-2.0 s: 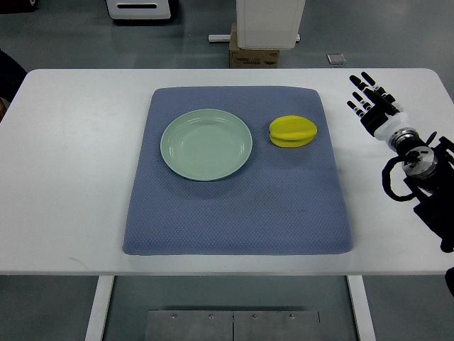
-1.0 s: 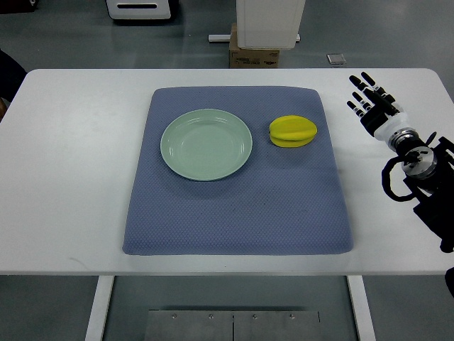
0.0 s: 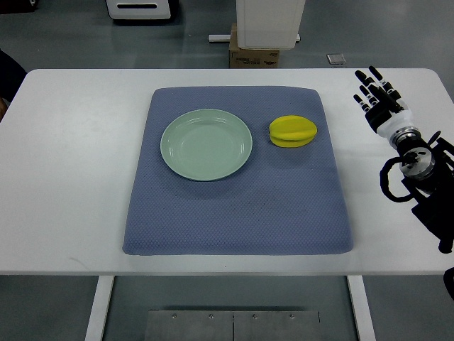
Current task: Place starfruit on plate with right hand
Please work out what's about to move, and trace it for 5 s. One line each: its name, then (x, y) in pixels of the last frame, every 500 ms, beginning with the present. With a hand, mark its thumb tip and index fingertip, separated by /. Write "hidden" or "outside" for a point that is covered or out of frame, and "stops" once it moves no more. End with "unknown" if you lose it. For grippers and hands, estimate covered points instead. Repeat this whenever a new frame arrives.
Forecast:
black and white robot hand: (357, 72)/(370, 67) (354, 74)/(367, 68) (350, 77)/(364, 69) (337, 76)/(352, 62) (311, 81)/(324, 55) (292, 104)/(299, 72) (286, 122)/(289, 89) (286, 134)/(287, 99) (286, 143)/(285, 107) (286, 145)/(284, 110) (287, 148)/(285, 112)

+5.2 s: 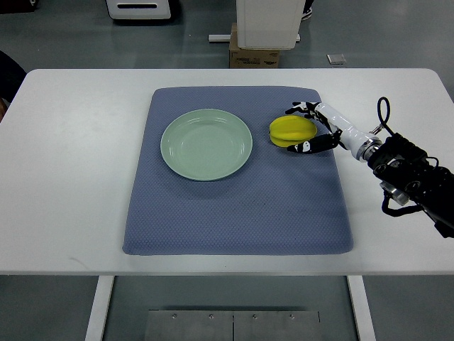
yellow starfruit: (293, 131) (290, 134) (287, 126) (291, 116) (285, 111) (257, 112) (253, 112) (252, 113) (244, 112) (236, 116) (238, 124)
black and white robot hand: (288, 148)/(286, 113) (284, 147)/(280, 116) (281, 135)/(278, 109) (284, 125)/(283, 99) (278, 119)/(278, 93) (251, 121)/(250, 94) (247, 121)/(246, 94) (246, 121)/(245, 94) (239, 120)/(237, 93) (232, 125)/(227, 97) (234, 134)/(227, 107)

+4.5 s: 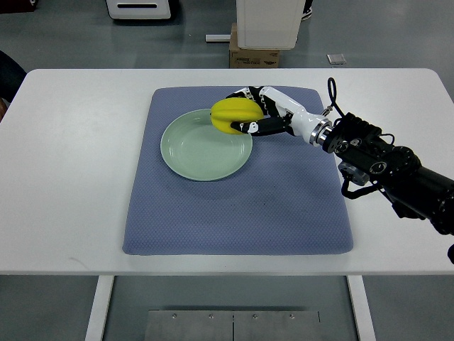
yellow starfruit: (236, 116) (238, 124) (240, 133) (233, 139) (232, 143) stops
black and white robot hand: (232, 125)/(227, 97) (234, 134)/(227, 107) (236, 143)/(227, 117) (239, 148)/(227, 114) (238, 126)/(235, 84) (255, 103)/(262, 69) (279, 83)/(290, 64) (293, 80)/(305, 62) (310, 79)/(323, 61) (326, 78)/(340, 60) (331, 79)/(345, 61)

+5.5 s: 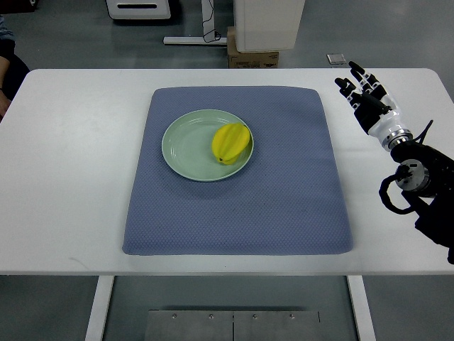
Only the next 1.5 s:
black and white robot hand: (336, 80)/(350, 63) (324, 87)/(337, 71) (316, 93)/(328, 77) (309, 102)/(321, 86)

